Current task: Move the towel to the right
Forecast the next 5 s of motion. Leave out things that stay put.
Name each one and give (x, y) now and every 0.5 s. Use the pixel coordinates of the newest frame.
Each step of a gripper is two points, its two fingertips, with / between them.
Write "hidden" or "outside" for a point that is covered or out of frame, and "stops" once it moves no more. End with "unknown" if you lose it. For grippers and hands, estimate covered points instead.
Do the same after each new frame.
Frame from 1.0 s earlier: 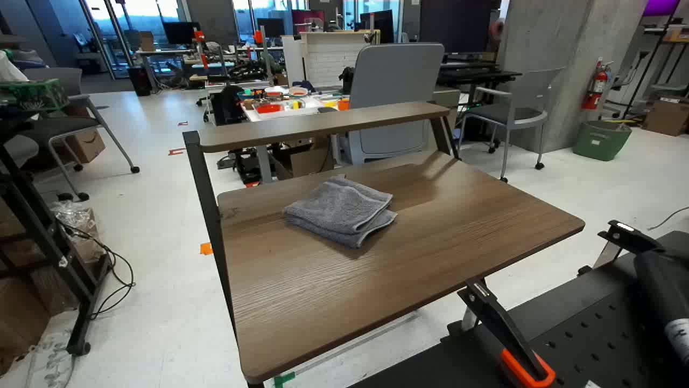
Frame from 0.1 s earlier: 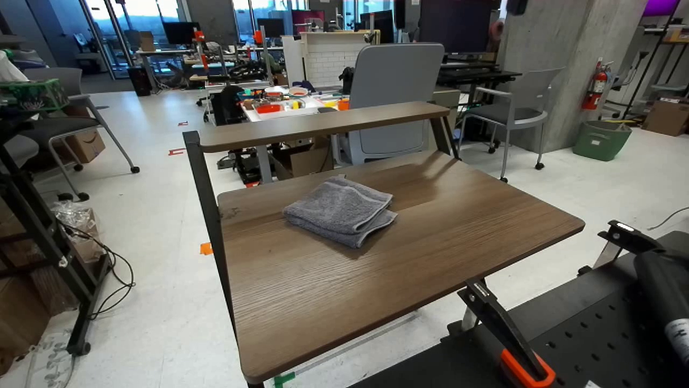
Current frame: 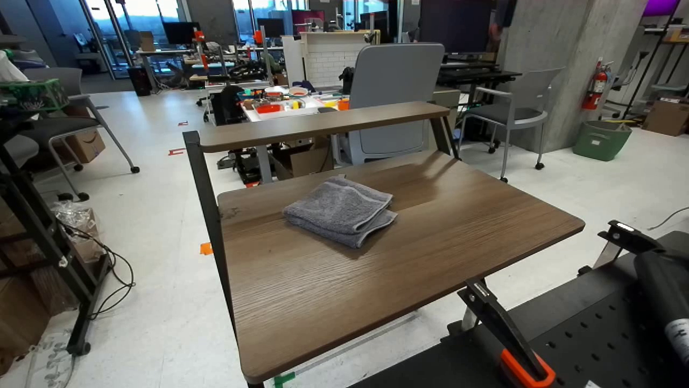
folded gray towel: (340, 211) (340, 211) (340, 211) (340, 211) (340, 211) (341, 211) (343, 210) (359, 209) (397, 204) (447, 201) (478, 200)
black two-finger gripper: outside (359, 81)/(439, 79) (325, 134)/(384, 141) (321, 156)/(375, 164) (317, 179)/(366, 186) (317, 196)/(361, 203) (323, 202)/(367, 209) (340, 201)/(382, 208) (379, 196)/(417, 203) (428, 192)/(465, 201) (456, 193)/(501, 204)

